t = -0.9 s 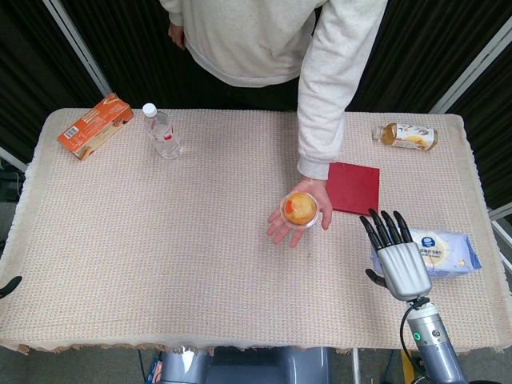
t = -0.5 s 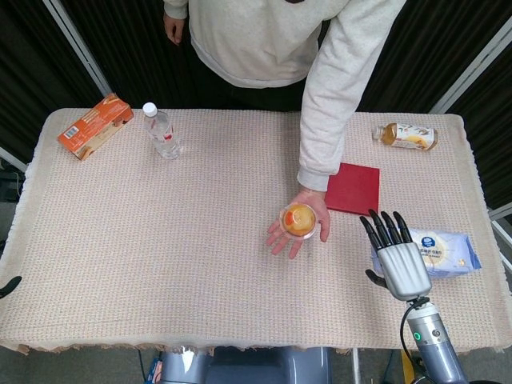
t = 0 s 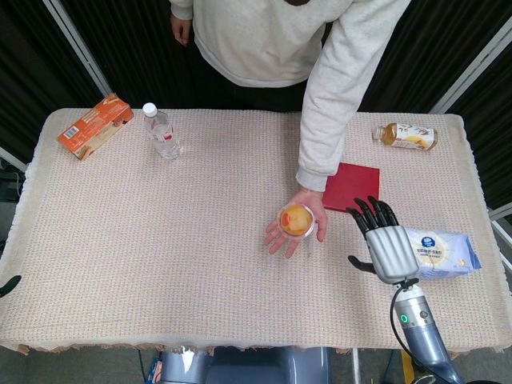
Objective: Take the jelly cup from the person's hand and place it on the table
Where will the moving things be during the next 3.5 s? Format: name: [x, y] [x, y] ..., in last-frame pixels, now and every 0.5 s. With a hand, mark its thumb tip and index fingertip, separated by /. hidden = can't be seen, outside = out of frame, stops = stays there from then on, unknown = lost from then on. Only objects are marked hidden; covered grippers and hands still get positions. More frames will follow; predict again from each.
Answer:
orange jelly cup: [296, 221] [294, 220] [294, 220] [295, 216] [302, 215] [327, 247] [328, 264] [322, 268]
right robot hand: [350, 258]/[347, 209] [316, 251]/[311, 205] [298, 240]/[294, 202] [297, 231]/[294, 200] [306, 233]/[303, 201] [331, 263]/[328, 232] [336, 279]/[331, 241] [348, 277]/[336, 232]
human hand on the right: [320, 241]/[288, 257] [318, 239]/[286, 255] [318, 238]/[286, 254] [317, 237]/[286, 251] [314, 238]/[281, 251] [315, 232]/[283, 245] [318, 227]/[286, 240] [323, 223]/[291, 236]
human hand on the left: [185, 42]/[185, 46] [186, 43]/[186, 46] [187, 42]/[187, 45] [188, 41]/[188, 44] [190, 42]/[190, 45] [193, 43]/[193, 47] stops

